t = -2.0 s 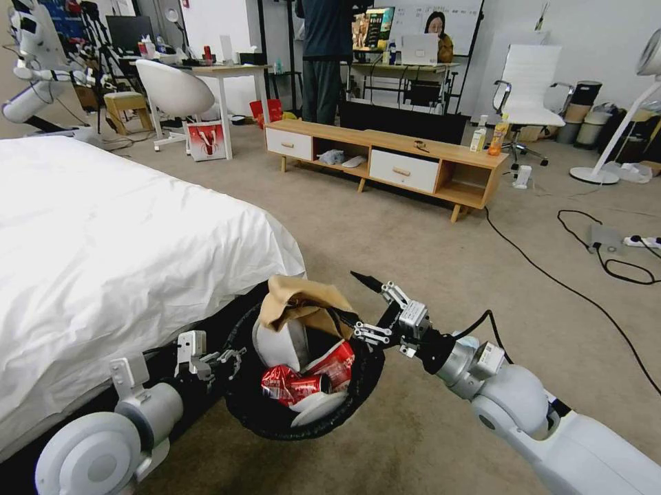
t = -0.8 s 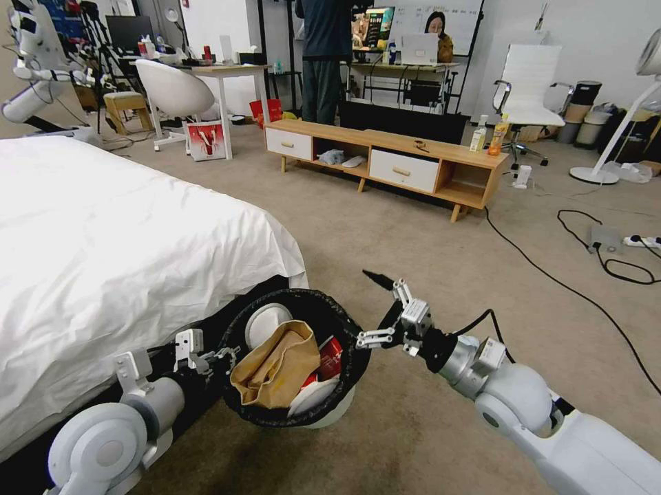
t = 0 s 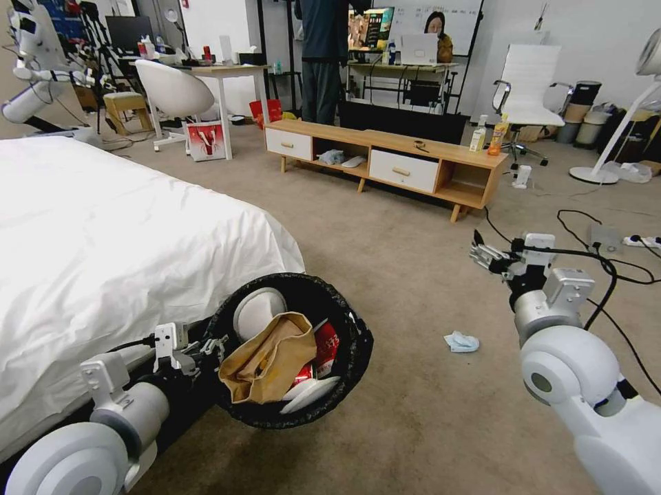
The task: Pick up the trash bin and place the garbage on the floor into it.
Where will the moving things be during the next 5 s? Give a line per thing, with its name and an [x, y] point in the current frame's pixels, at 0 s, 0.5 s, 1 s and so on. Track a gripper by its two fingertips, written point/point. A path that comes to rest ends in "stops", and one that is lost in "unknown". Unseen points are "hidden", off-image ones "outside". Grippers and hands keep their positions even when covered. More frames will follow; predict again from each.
light blue face mask: [462, 342] [441, 336] [419, 330] [374, 320] [366, 319] [366, 319] [366, 319] [368, 319] [369, 321] [371, 345] [373, 361]
robot's right gripper: [531, 236]/[476, 232] [534, 261]/[480, 253] [526, 262]/[474, 255] [521, 256]/[469, 252] [518, 247]/[465, 246] [514, 247]/[462, 246] [509, 248]/[458, 248] stops

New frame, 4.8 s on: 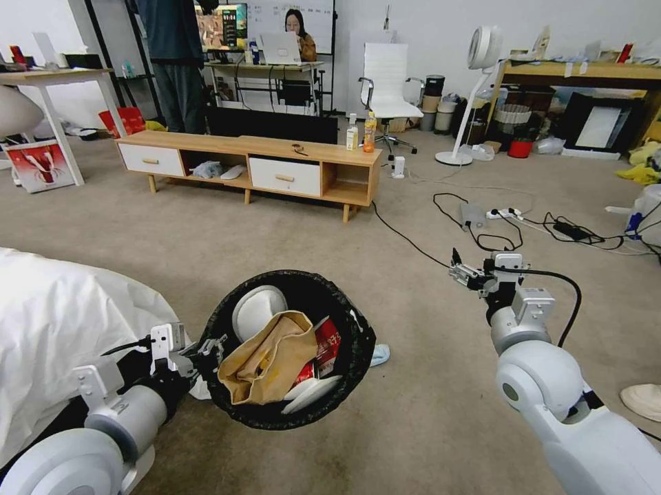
light blue face mask: [372, 355] [376, 371] [380, 398] [388, 440] [395, 471] stops
robot's right gripper: [506, 252]/[455, 252] [508, 252]/[456, 252] [508, 252]/[456, 252] [508, 252]/[456, 252] [505, 258]/[453, 259] [450, 317]/[407, 333] [416, 376]/[400, 421] [416, 404]/[406, 450] [418, 427]/[409, 473] [411, 441]/[404, 487] [408, 441]/[401, 486]

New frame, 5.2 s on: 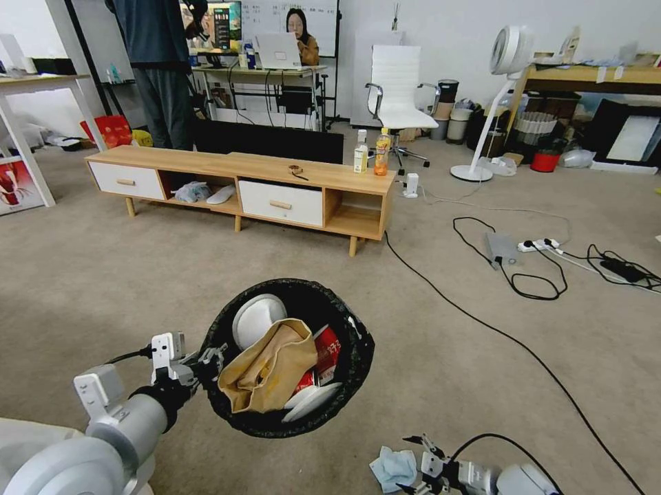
trash bin with black liner: [288, 358] [287, 358] [286, 357] [286, 357] [286, 358] [286, 362] [293, 368] [300, 373] [306, 379] [312, 381] [317, 384]
brown paper bag: [268, 367] [267, 367] [266, 366] [266, 366] [266, 367] [266, 370] [273, 375] [280, 380] [287, 385] [292, 388] [296, 391]
light blue face mask: [395, 471] [395, 471] [389, 470] [392, 461] [397, 413] [387, 319] [372, 324] [356, 329] [343, 334] [343, 339] [343, 343]
robot's left gripper: [227, 340]/[228, 339] [227, 340]/[228, 340] [226, 339]/[227, 339] [226, 339]/[227, 339] [226, 340]/[227, 339] [226, 344]/[227, 343] [229, 347]/[230, 347] [235, 351]/[236, 351] [251, 357]/[252, 357] [272, 364]/[273, 364] [276, 362]/[277, 362]
robot's right gripper: [406, 442]/[398, 486] [398, 445]/[389, 488] [391, 461]/[386, 487] [392, 468]/[391, 472] [398, 414]/[398, 414] [383, 309]/[383, 309] [365, 282]/[365, 283] [347, 324]/[347, 324] [342, 341]/[342, 342] [341, 353]/[341, 353] [343, 342]/[340, 355]

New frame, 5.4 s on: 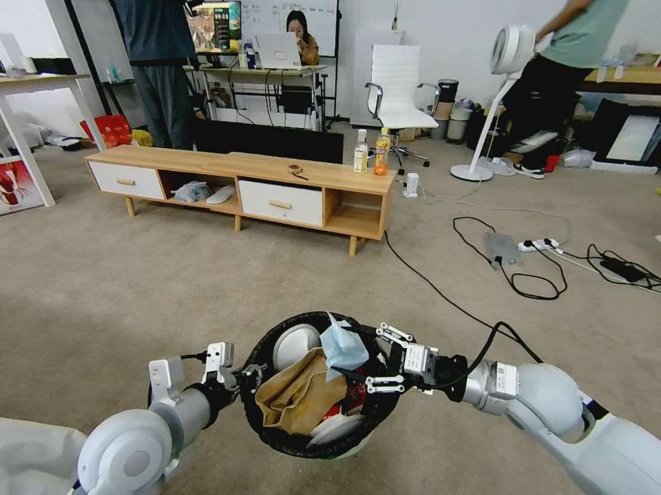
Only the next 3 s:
trash bin with black liner: [322, 386] [314, 385] [315, 384] [303, 365] stops
brown paper bag: [301, 393] [295, 391] [293, 390] [282, 374] stops
light blue face mask: [343, 348] [326, 395] [325, 394] [315, 376] stops
robot's left gripper: [267, 362]/[268, 362] [264, 362]/[265, 362] [261, 361]/[262, 361] [246, 345]/[247, 345] [244, 342]/[245, 342] stops
robot's right gripper: [348, 330]/[337, 373] [348, 330]/[336, 394] [361, 278]/[339, 338] [487, 217]/[434, 224] [517, 255]/[464, 253] [519, 258]/[467, 255] [521, 261]/[469, 258]

